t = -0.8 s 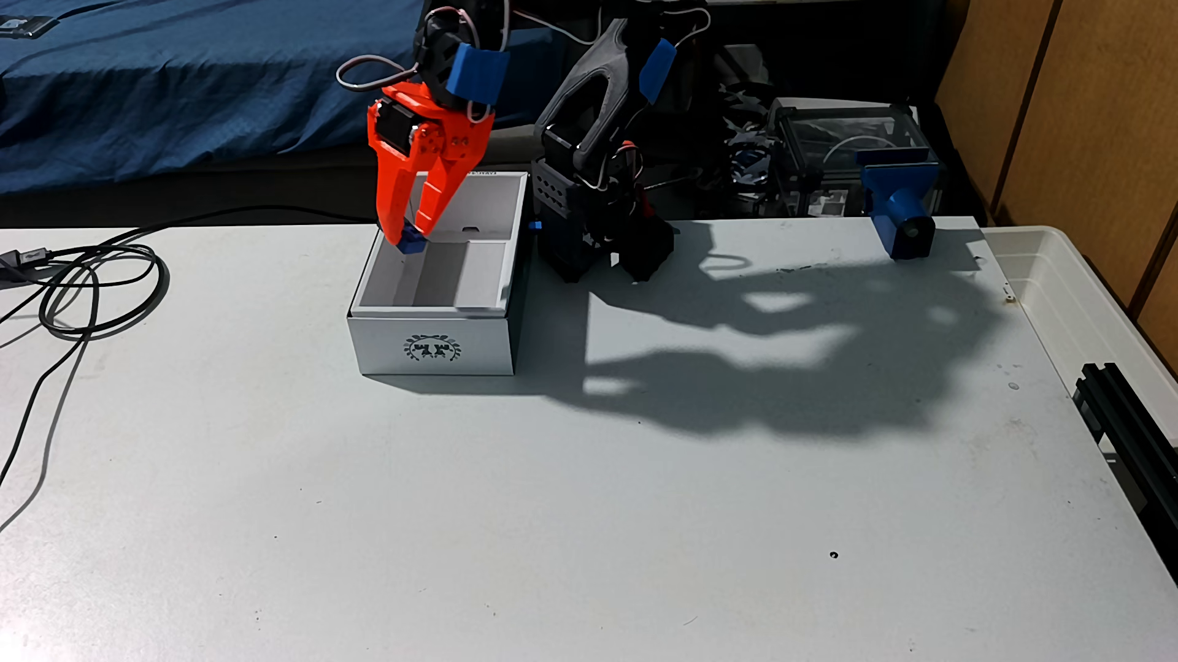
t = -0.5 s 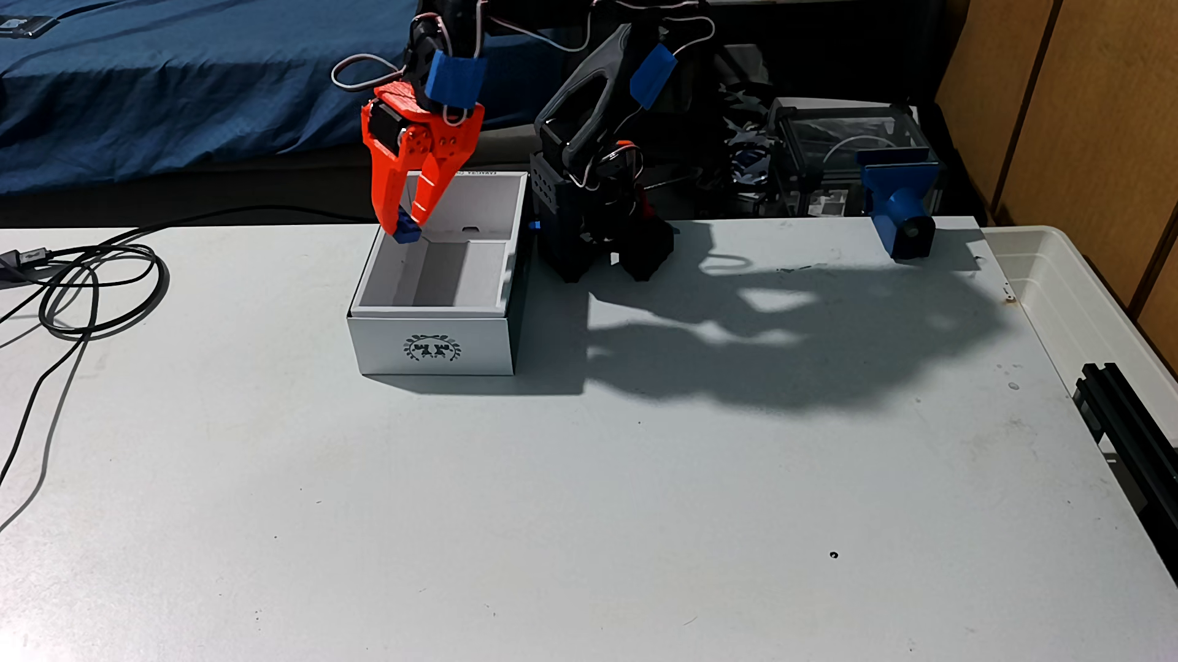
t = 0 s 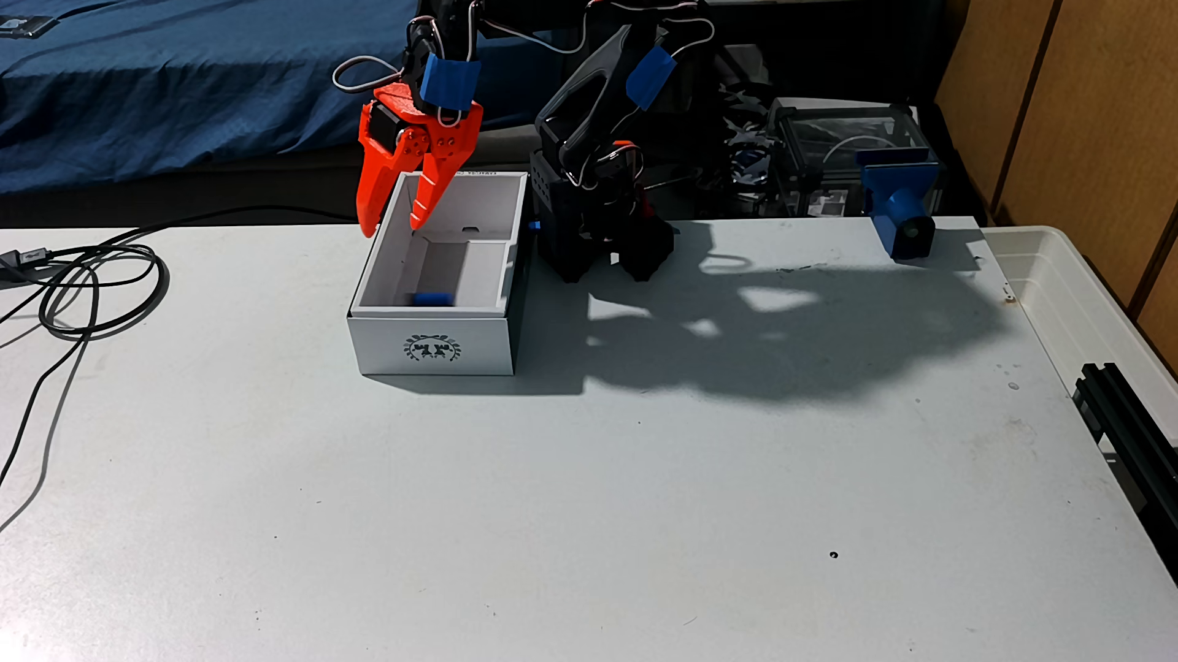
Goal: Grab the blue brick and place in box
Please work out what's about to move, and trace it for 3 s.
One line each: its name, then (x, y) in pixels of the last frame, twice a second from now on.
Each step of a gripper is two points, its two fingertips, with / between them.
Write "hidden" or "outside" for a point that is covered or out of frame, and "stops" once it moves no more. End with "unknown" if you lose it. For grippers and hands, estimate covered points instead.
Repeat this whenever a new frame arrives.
gripper: (412, 235)/(384, 238) (408, 238)/(404, 238) (522, 297)/(522, 297) (605, 273)/(605, 273) (617, 337)/(617, 337) (616, 362)/(616, 362) (616, 363)/(616, 362)

